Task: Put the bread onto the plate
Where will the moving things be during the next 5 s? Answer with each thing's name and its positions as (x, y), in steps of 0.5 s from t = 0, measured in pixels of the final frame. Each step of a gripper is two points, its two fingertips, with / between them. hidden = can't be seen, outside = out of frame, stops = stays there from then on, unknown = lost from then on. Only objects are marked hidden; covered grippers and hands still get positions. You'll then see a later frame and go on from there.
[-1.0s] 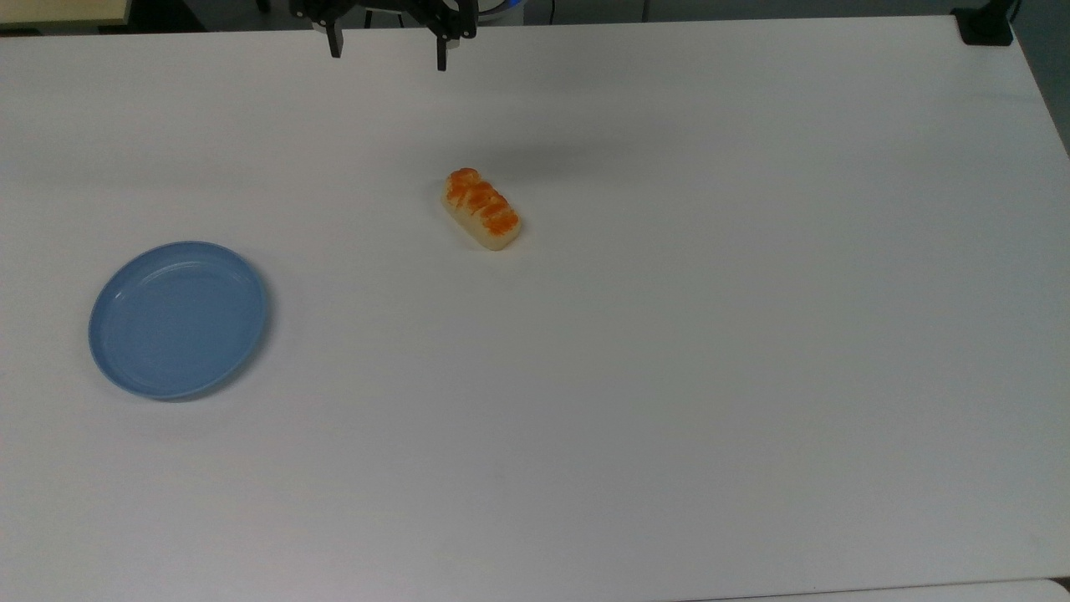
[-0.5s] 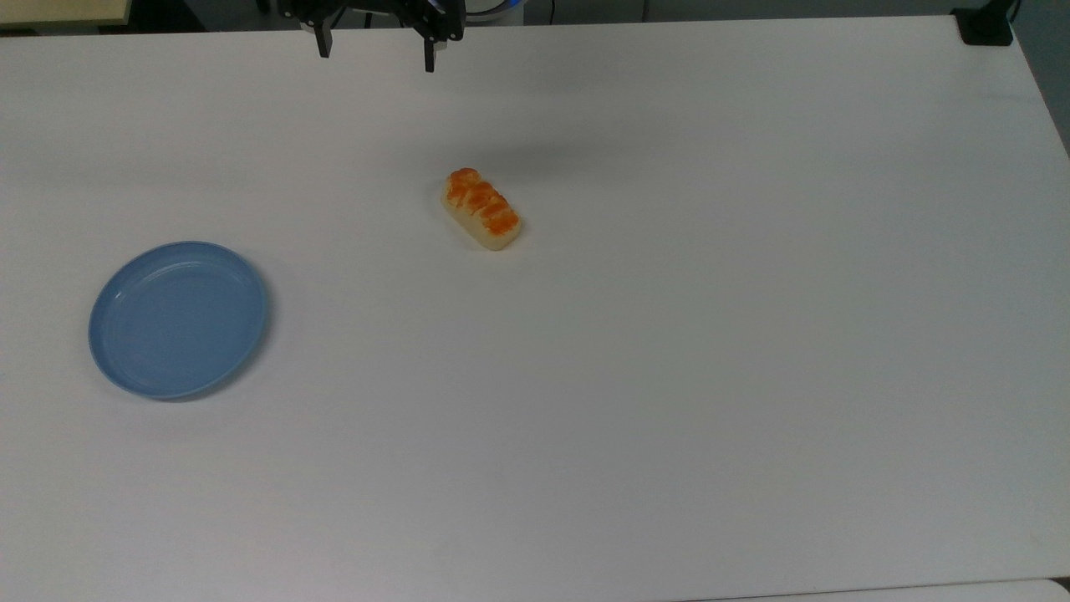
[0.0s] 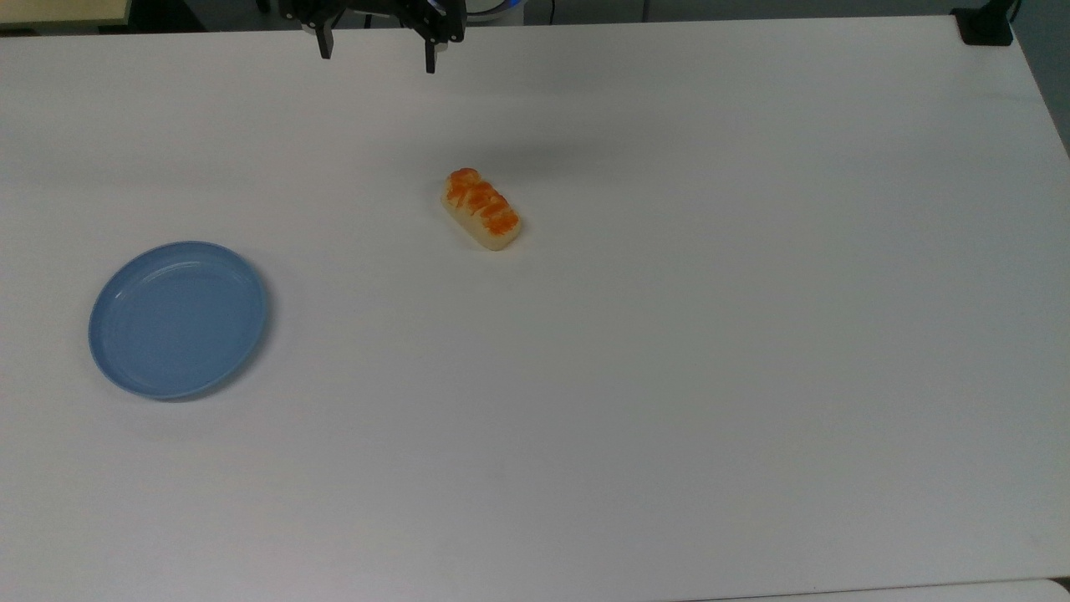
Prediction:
orange-topped bread roll: (483, 209) (483, 209) (483, 209) (483, 209) (483, 212) (425, 225) (298, 246) (176, 299) (176, 328) (182, 333) (182, 334)
gripper: (331, 53)/(426, 66) (373, 101)/(460, 91) (439, 164)/(510, 142) (451, 210)/(514, 187) (467, 219)/(500, 207) (441, 222)/(472, 218) (277, 241)/(313, 245) (158, 295)/(193, 304) (163, 321)/(196, 330) (147, 313)/(215, 332) (134, 303)/(212, 325)

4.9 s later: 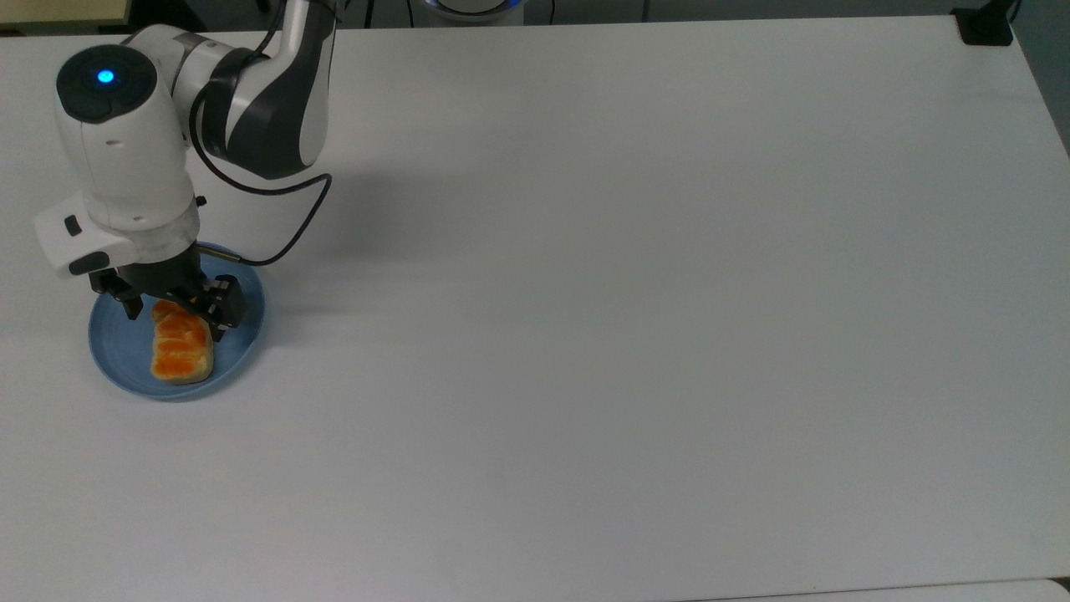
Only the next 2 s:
gripper: (139, 311)/(216, 332) (168, 245)/(253, 266) (310, 135)/(403, 152) (339, 73)/(433, 90) (338, 73)/(431, 90)

